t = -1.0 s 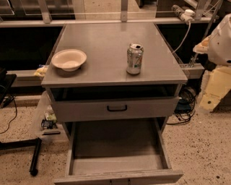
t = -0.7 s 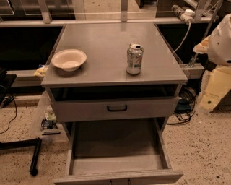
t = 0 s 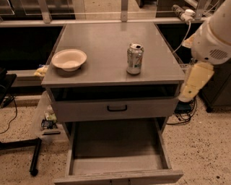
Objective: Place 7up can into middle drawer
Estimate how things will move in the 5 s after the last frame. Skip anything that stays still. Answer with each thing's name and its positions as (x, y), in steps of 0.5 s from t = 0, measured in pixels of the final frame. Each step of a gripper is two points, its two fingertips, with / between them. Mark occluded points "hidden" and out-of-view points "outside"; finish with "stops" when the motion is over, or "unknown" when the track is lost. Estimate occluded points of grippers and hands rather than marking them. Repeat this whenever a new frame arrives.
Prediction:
silver 7up can: (135, 59) (135, 59) (135, 59) (135, 59) (135, 59) (135, 59) (134, 59) (135, 62) (142, 69) (156, 83) (159, 88)
robot gripper with yellow fingers: (183, 99)/(183, 44) (170, 87)/(172, 39) (156, 74)/(161, 33) (147, 68)/(153, 32) (138, 68)/(146, 35) (131, 70)/(139, 42) (129, 69)/(134, 49) (131, 70)/(134, 55) (136, 78)/(141, 61) (151, 93)/(155, 74) (153, 98)/(158, 78)

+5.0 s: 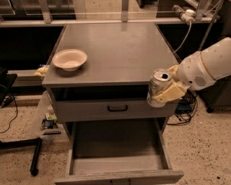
silver 7up can: (159, 88) (153, 111) (140, 142) (141, 143) (140, 143) (138, 142) (138, 144) (137, 145) (136, 146) (136, 148) (136, 148)
robot gripper with yellow fingers: (153, 98)/(158, 78) (147, 121)/(151, 102) (136, 151)/(139, 134) (136, 152)/(140, 135) (136, 152)/(139, 135) (135, 151)/(137, 134) (134, 152)/(136, 136) (134, 154)/(136, 138) (133, 154)/(135, 138) (133, 155)/(135, 140) (133, 155)/(135, 141)

